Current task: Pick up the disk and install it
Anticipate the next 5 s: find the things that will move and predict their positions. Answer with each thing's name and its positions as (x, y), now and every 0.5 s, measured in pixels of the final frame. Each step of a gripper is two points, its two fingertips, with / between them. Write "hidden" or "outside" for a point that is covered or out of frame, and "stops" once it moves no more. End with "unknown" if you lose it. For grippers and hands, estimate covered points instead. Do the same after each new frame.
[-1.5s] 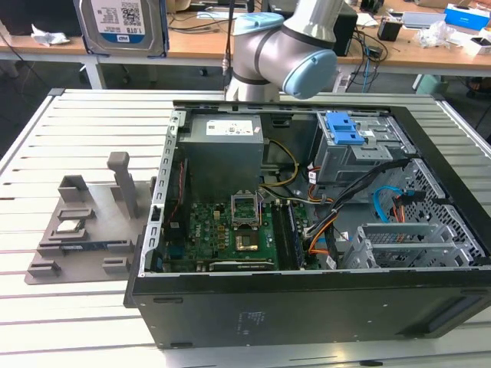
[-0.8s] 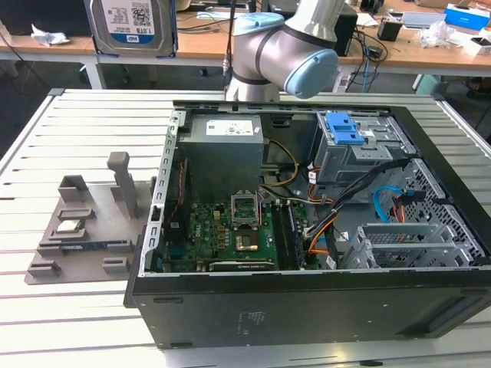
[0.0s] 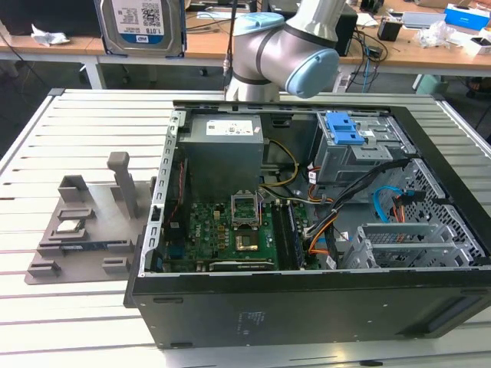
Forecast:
hard disk in blue caddy: (139, 5) (148, 6) (157, 6) (166, 8) (169, 10) (171, 13) (172, 16) (174, 20) (177, 26) (181, 30) (183, 31)

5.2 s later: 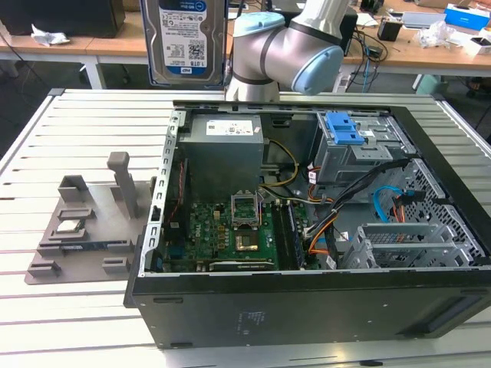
hard disk in blue caddy: (184, 31) (184, 34) (184, 36) (184, 39) (183, 41) (183, 43) (182, 45) (182, 47) (182, 50) (182, 54) (181, 60)
black two-finger gripper: (170, 8)/(172, 2) (169, 10)/(171, 4) (168, 13)/(171, 6) (168, 16)/(170, 8) (167, 18)/(170, 11) (167, 20)/(169, 12) (166, 22)/(169, 14) (166, 24)/(168, 16) (166, 27)/(168, 19) (165, 32)/(168, 23) (164, 39)/(166, 30)

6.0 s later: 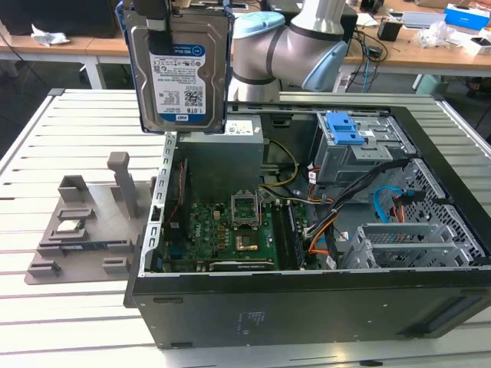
hard disk in blue caddy: (180, 73) (178, 80) (183, 84) (192, 85) (203, 86) (211, 86) (222, 86) (234, 87) (242, 87) (250, 87) (256, 88)
black two-finger gripper: (161, 53)/(164, 43) (160, 61)/(163, 51) (165, 65)/(167, 55) (174, 67)/(176, 57) (186, 67)/(187, 57) (195, 68)/(196, 57) (207, 69)/(208, 58) (220, 69)/(220, 58) (228, 70)/(228, 59) (236, 70)/(236, 59) (243, 71)/(242, 60)

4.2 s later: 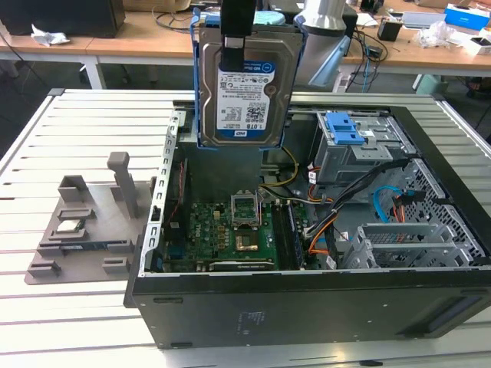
hard disk in blue caddy: (245, 87) (253, 87) (258, 88) (263, 88) (268, 88) (273, 88) (278, 89) (283, 89) (288, 89) (292, 90) (295, 90)
black two-finger gripper: (232, 70)/(232, 59) (239, 70)/(239, 60) (245, 71)/(244, 60) (250, 72)/(249, 61) (256, 72)/(254, 61) (261, 72)/(259, 62) (267, 73)/(265, 62) (272, 73)/(270, 62) (277, 73)/(275, 63) (281, 74)/(279, 63) (284, 74)/(282, 63)

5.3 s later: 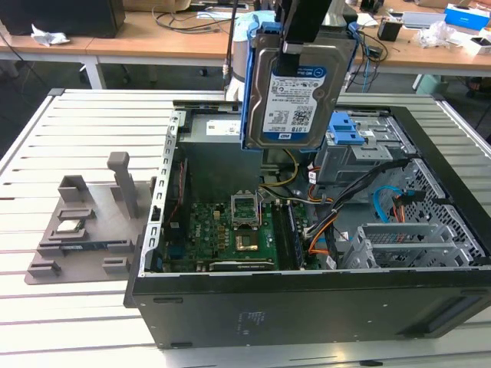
hard disk in blue caddy: (296, 90) (298, 93) (300, 97) (302, 100) (303, 106) (305, 111) (306, 115) (307, 119) (308, 122) (309, 126) (310, 129)
black two-finger gripper: (286, 74)/(283, 64) (288, 78)/(285, 67) (290, 82)/(287, 71) (292, 87)/(288, 75) (293, 93)/(290, 81) (295, 98)/(292, 85) (296, 102)/(293, 90) (297, 106)/(294, 93) (298, 110)/(295, 97) (299, 113)/(296, 100) (301, 117)/(297, 104)

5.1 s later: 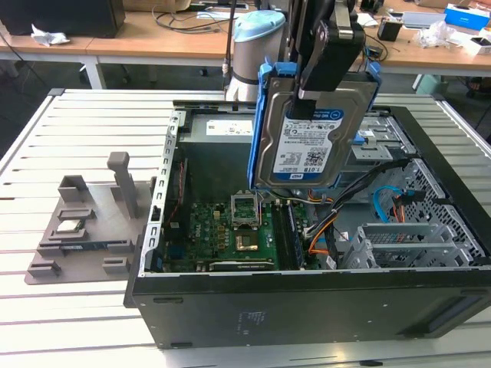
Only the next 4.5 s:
hard disk in blue caddy: (311, 130) (314, 138) (316, 145) (318, 151) (322, 156) (327, 161) (332, 166) (339, 170) (354, 170) (363, 170)
black two-finger gripper: (301, 118)/(297, 105) (304, 127)/(300, 113) (306, 135)/(302, 121) (308, 142)/(304, 128) (312, 148)/(308, 133) (317, 154)/(313, 138) (323, 159)/(317, 143) (330, 163)/(325, 147) (347, 163)/(340, 147) (357, 163)/(350, 147)

